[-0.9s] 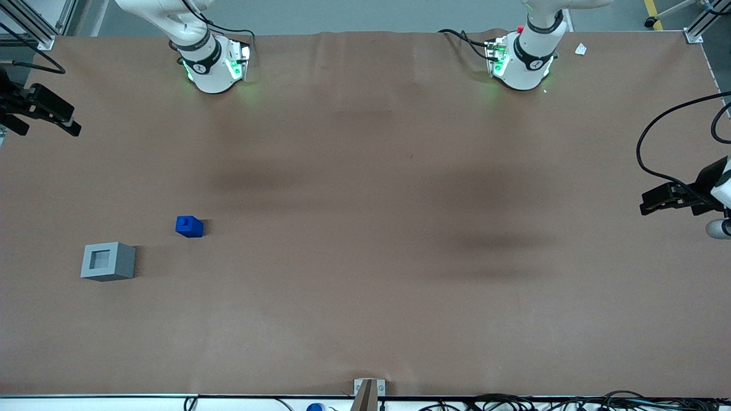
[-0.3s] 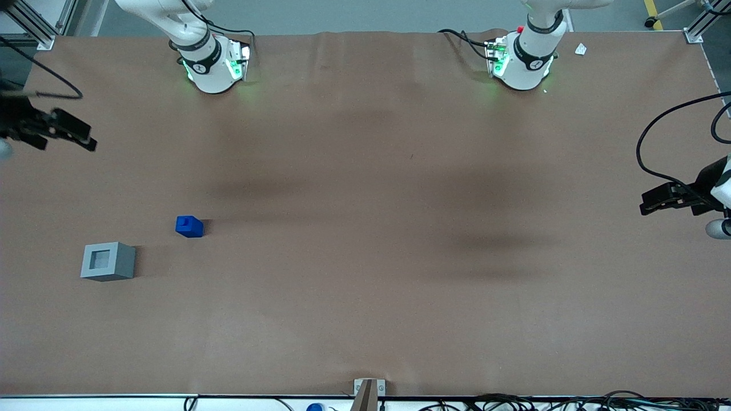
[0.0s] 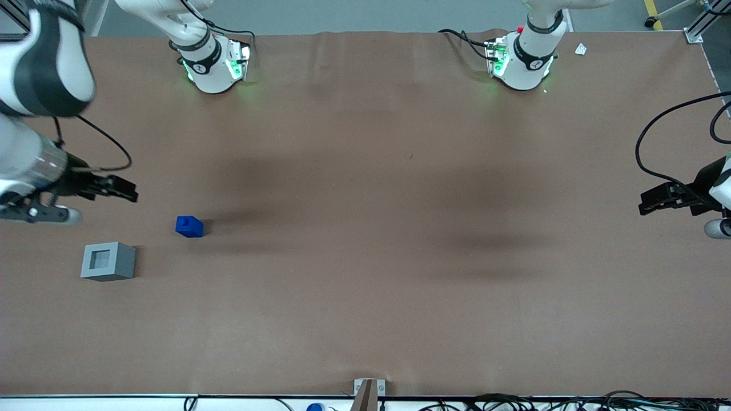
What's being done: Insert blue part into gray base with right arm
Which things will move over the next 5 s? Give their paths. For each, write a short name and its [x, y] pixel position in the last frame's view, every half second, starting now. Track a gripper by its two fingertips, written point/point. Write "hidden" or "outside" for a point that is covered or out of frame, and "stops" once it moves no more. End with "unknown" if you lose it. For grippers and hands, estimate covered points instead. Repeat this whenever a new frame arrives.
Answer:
blue part: [190, 226] [190, 226] [190, 226] [190, 226] [144, 236] [102, 245] [90, 250] [87, 255] stops
gripper: [97, 196]/[135, 198] [151, 216]/[181, 217] [175, 218]/[197, 219] [182, 224]/[199, 224] [141, 231]/[158, 231] [91, 242]/[109, 241] [81, 246]/[99, 244] [77, 251]/[95, 249] stops

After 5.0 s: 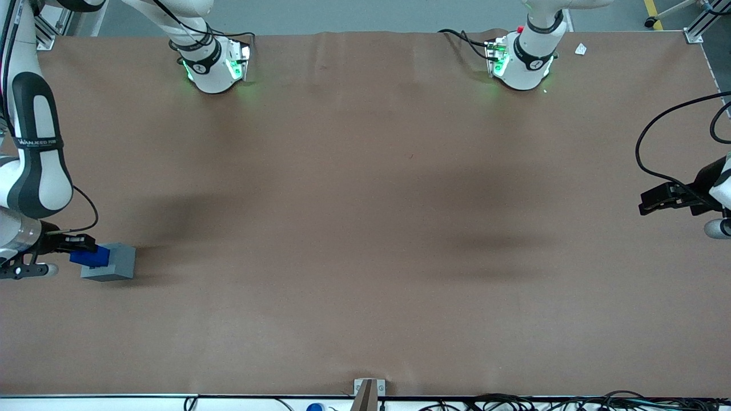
gripper: [80, 251]/[98, 250] [80, 252]/[98, 250] [80, 252]/[98, 251] [82, 253]/[100, 251] [85, 253]/[102, 251] [81, 253]/[105, 251] [65, 245]/[98, 243] [46, 208]/[85, 209] [31, 174]/[76, 174] [17, 148]/[64, 148] [30, 127]/[77, 127]

